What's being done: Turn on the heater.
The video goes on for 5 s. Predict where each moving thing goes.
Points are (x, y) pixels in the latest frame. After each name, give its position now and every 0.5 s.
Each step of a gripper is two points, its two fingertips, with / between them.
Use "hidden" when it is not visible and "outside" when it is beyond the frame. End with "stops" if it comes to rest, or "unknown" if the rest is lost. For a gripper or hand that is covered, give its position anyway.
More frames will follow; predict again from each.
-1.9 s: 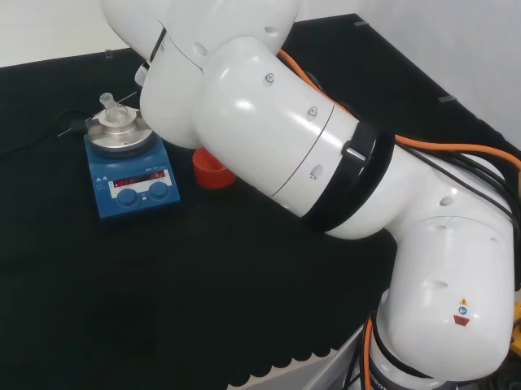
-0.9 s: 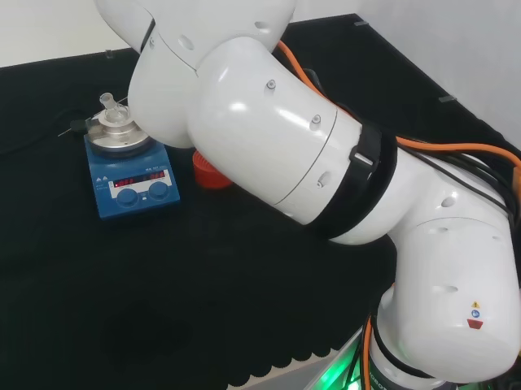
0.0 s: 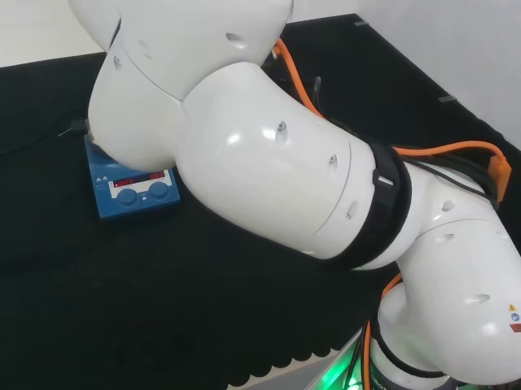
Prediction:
robot gripper: (179, 126)/(212, 118) (171, 130)/(204, 122) (167, 134)/(199, 126) (167, 134)/(199, 126) (167, 130)/(200, 122) (170, 124)/(202, 116) (171, 119)/(204, 111) (171, 115)/(204, 107) (169, 110)/(201, 102) (164, 107)/(196, 99) (155, 113)/(188, 105)

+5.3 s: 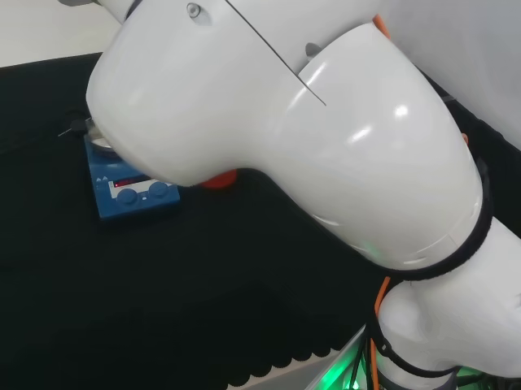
robot gripper: (151, 118)/(183, 110) (149, 122)/(181, 114) (147, 126)/(179, 118) (142, 135)/(175, 127) (138, 145)/(171, 136) (138, 149)/(171, 141) (137, 153)/(170, 144) (135, 156)/(168, 148) (134, 158)/(166, 150) (131, 161)/(164, 153) (130, 163)/(163, 155)

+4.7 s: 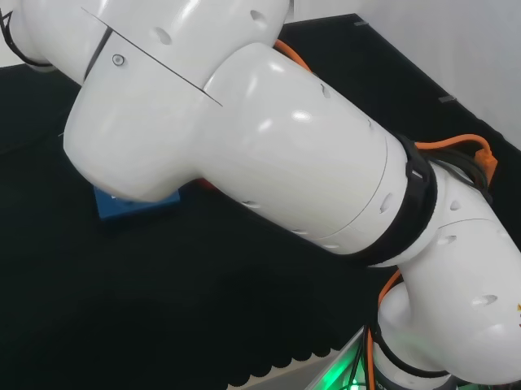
robot gripper: (130, 163)/(163, 154) (130, 164)/(163, 156) (129, 168)/(161, 160) (127, 173)/(160, 165) (125, 178)/(158, 170) (125, 182)/(157, 174) (125, 185)/(157, 176) (125, 185)/(157, 177) (125, 186)/(157, 178) (126, 189)/(158, 181) (130, 191)/(163, 183)

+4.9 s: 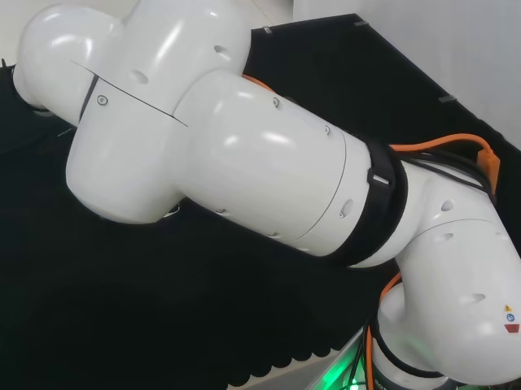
robot gripper: (129, 192)/(161, 184) (137, 190)/(169, 182) (137, 185)/(169, 177) (135, 185)/(168, 176) (133, 185)/(165, 177) (130, 185)/(163, 177) (128, 187)/(160, 179) (125, 189)/(157, 181) (121, 191)/(153, 183) (115, 194)/(148, 186) (113, 197)/(145, 189)

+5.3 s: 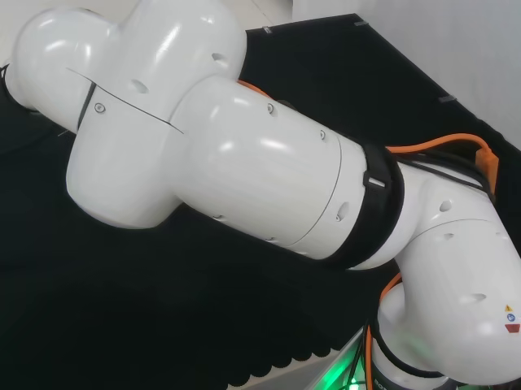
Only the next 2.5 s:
robot gripper: (112, 199)/(145, 191) (112, 199)/(145, 191) (114, 196)/(147, 188) (115, 189)/(148, 181) (114, 176)/(147, 168) (114, 167)/(147, 158)

